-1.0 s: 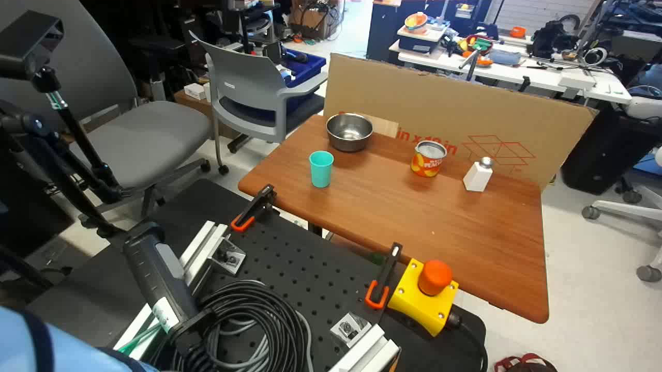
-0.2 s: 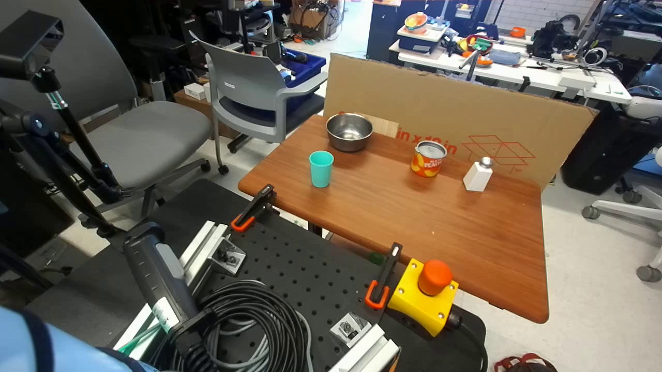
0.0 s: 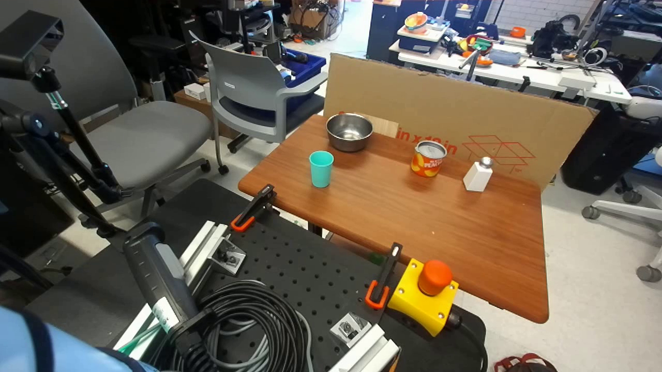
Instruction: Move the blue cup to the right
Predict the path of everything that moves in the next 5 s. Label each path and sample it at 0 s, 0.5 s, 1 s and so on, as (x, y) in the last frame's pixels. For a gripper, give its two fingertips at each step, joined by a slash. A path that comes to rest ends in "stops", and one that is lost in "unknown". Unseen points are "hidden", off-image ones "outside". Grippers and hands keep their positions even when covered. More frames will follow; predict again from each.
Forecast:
teal plastic cup: (321, 168) (321, 168) (321, 168) (321, 168) (321, 168) (321, 168) (321, 168) (323, 171) (320, 170) (319, 141) (352, 158)
gripper: (231, 29)/(190, 9) (258, 44)/(223, 24) (290, 86)/(260, 69) (313, 117)/(281, 104) (323, 136)/(291, 124) (322, 151)/(291, 140) (323, 161)/(292, 150) (323, 171)/(296, 162) (315, 174)/(306, 171) (314, 143)/(312, 142) (347, 132)/(346, 131)

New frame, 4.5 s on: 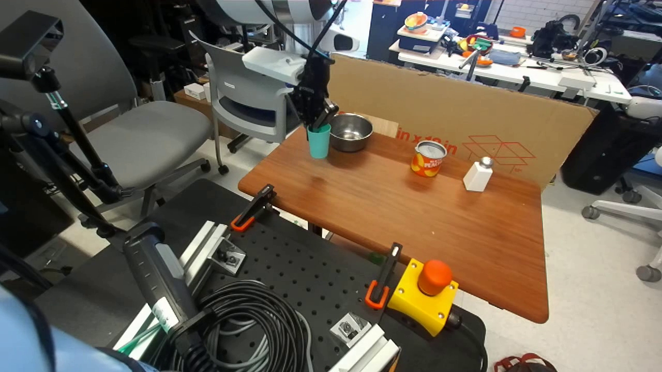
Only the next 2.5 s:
teal plastic cup: (319, 139) (354, 159) (389, 179) (422, 198) (422, 206) (416, 204)
gripper: (314, 140)/(313, 139) (351, 134)/(350, 133) (397, 172)/(396, 170) (418, 195)/(417, 194) (419, 204)/(419, 202) (409, 195)/(403, 176)

